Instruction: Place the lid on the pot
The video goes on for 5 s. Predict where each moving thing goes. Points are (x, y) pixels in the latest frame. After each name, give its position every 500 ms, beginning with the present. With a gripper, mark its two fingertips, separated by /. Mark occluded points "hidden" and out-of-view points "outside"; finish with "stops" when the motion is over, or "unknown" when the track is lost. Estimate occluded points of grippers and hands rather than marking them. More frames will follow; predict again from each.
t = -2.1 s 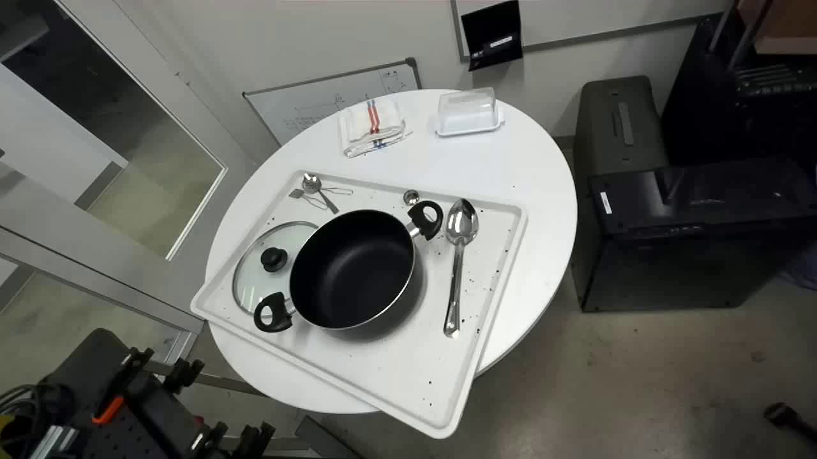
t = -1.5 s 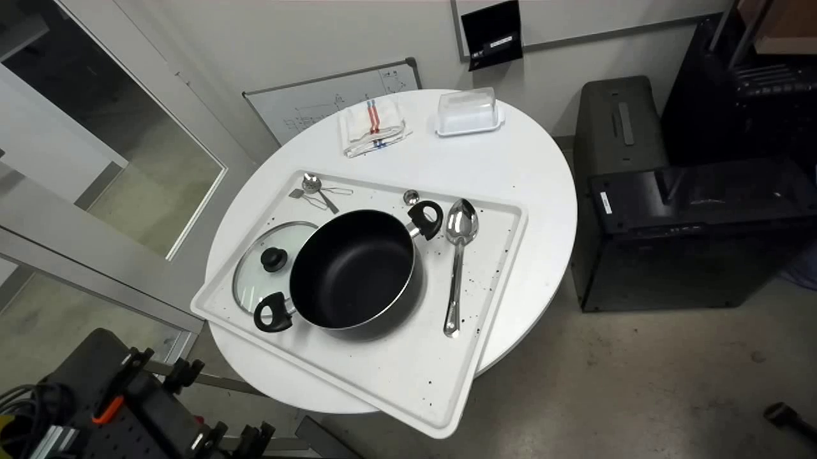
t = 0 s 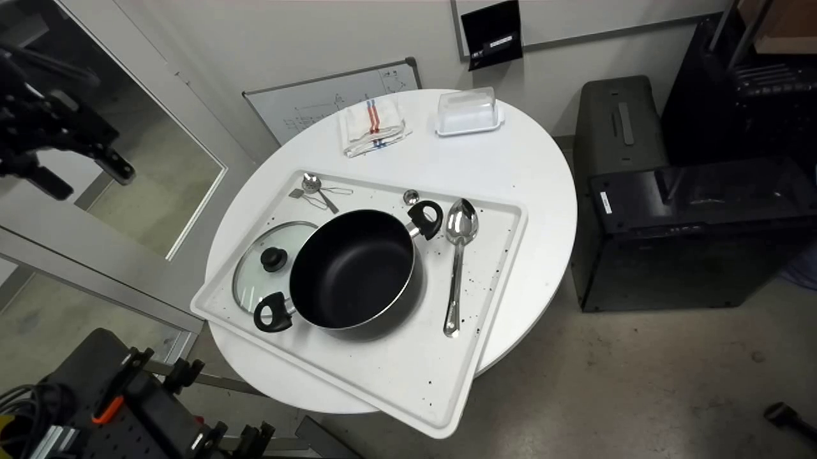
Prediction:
glass pot lid with black knob: (280, 268) (280, 268) (280, 268) (280, 268) (280, 268) (280, 268) (280, 268) (280, 267) (281, 267) (266, 264) (246, 262)
gripper: (129, 179)/(72, 193) (191, 209)/(137, 224) (234, 225)/(187, 243) (257, 240)/(215, 260) (274, 246)/(235, 266) (286, 247)/(251, 266) (286, 247)/(251, 265) (289, 250)/(254, 268) (289, 256)/(265, 269) (286, 255)/(268, 265) (269, 254)/(250, 265)

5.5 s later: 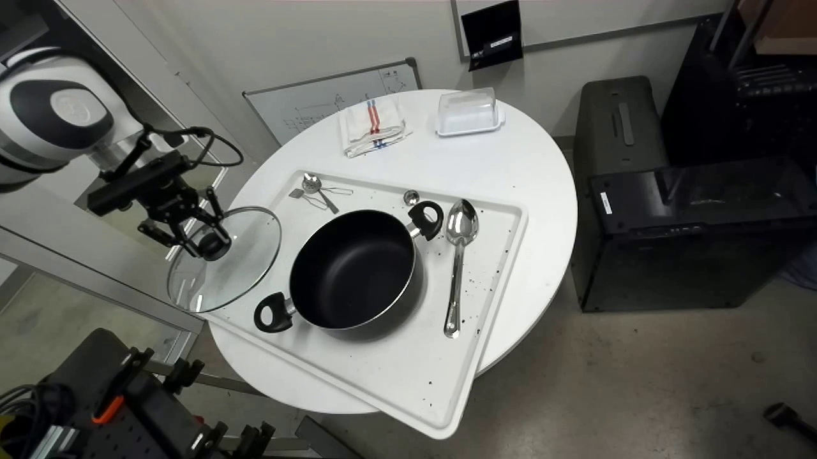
glass pot lid with black knob: (225, 259) (212, 246) (241, 248) (278, 256) (307, 255) (329, 256) (336, 259) (343, 262) (347, 263) stops
gripper: (228, 242)/(206, 255) (212, 222)/(186, 235) (246, 227)/(218, 238) (286, 242)/(256, 250) (317, 242)/(288, 248) (336, 243)/(309, 248) (343, 249)/(317, 253) (346, 254)/(321, 258) (350, 255)/(325, 260) stops

